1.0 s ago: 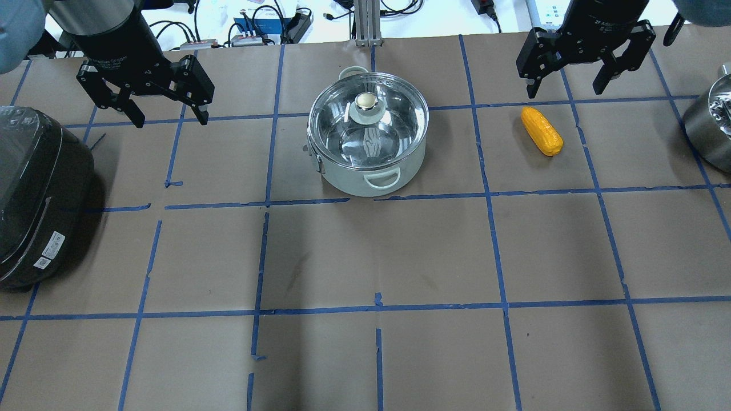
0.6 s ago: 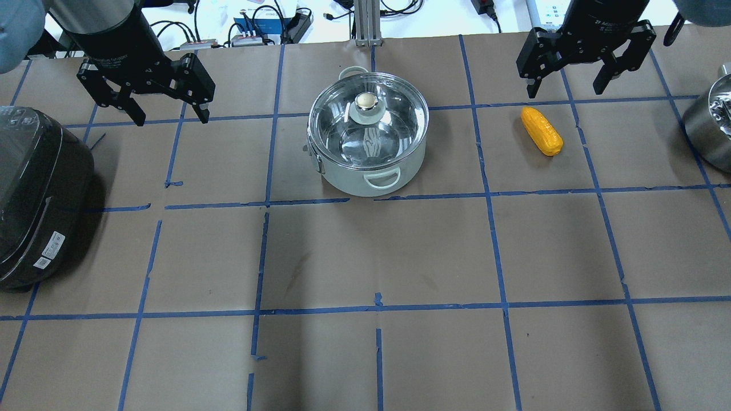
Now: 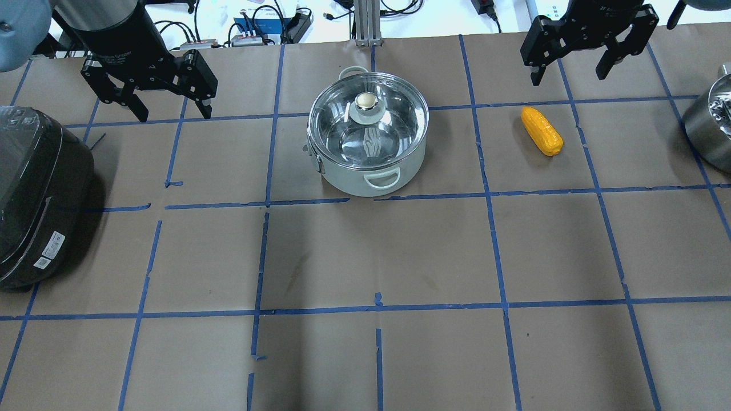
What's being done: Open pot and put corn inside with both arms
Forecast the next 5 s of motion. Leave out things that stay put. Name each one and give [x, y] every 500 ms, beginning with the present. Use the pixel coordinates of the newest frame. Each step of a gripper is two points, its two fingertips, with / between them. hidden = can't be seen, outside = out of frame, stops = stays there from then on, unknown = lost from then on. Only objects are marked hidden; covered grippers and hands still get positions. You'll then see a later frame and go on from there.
glass pot lid: [369, 120] [369, 120] [369, 120] [369, 120] [369, 120] [369, 120] [369, 120] [369, 120] [323, 103] [252, 97] [218, 111]
yellow corn cob: [541, 130] [541, 130] [543, 130] [545, 129] [547, 128] [553, 122] [561, 113] [570, 104] [509, 98] [423, 106] [382, 118]
robot's left gripper: [151, 118]/[208, 115] [214, 96]/[268, 91] [318, 81]/[369, 76] [360, 85]/[406, 80] [352, 90]/[397, 86] [344, 100]/[388, 98] [344, 104]/[386, 102] [353, 106]/[377, 105] [317, 85]/[343, 84] [227, 70]/[254, 68] [182, 105]/[205, 103]
robot's right gripper: [536, 82]/[596, 76] [554, 83]/[603, 77] [540, 116]/[576, 107] [527, 134]/[557, 126] [532, 132]/[547, 128] [548, 113]/[564, 110] [565, 103]/[584, 101] [558, 100]/[577, 99] [495, 94]/[514, 94] [407, 101]/[425, 101] [363, 118]/[381, 117]

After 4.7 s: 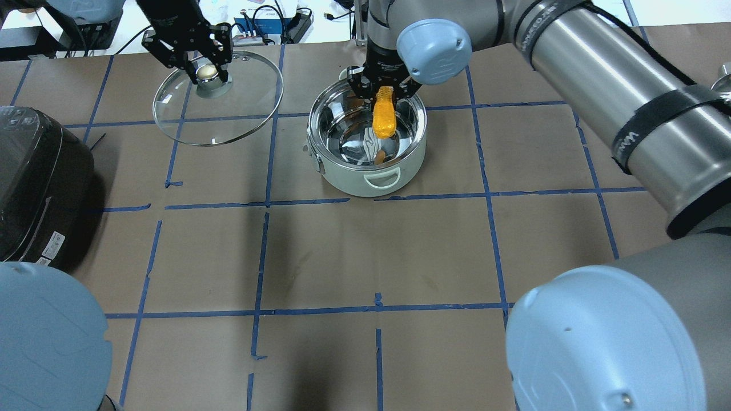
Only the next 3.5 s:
glass pot lid: [218, 97] [217, 122] [216, 147] [216, 161] stops
yellow corn cob: [385, 112] [379, 123] [373, 133] [370, 139] stops
robot's left gripper: [200, 80]/[225, 78] [179, 125]/[201, 123] [194, 150]/[214, 148] [190, 147]/[223, 142] [155, 129]/[199, 124] [124, 126]/[178, 121] [141, 126]/[196, 124] [146, 129]/[201, 127]
robot's right gripper: [376, 108]/[394, 108] [362, 122]/[379, 122] [361, 133]/[378, 132] [357, 137]/[381, 136] [372, 110]/[410, 108] [451, 115]/[498, 112] [479, 139]/[534, 135] [482, 140]/[541, 134]

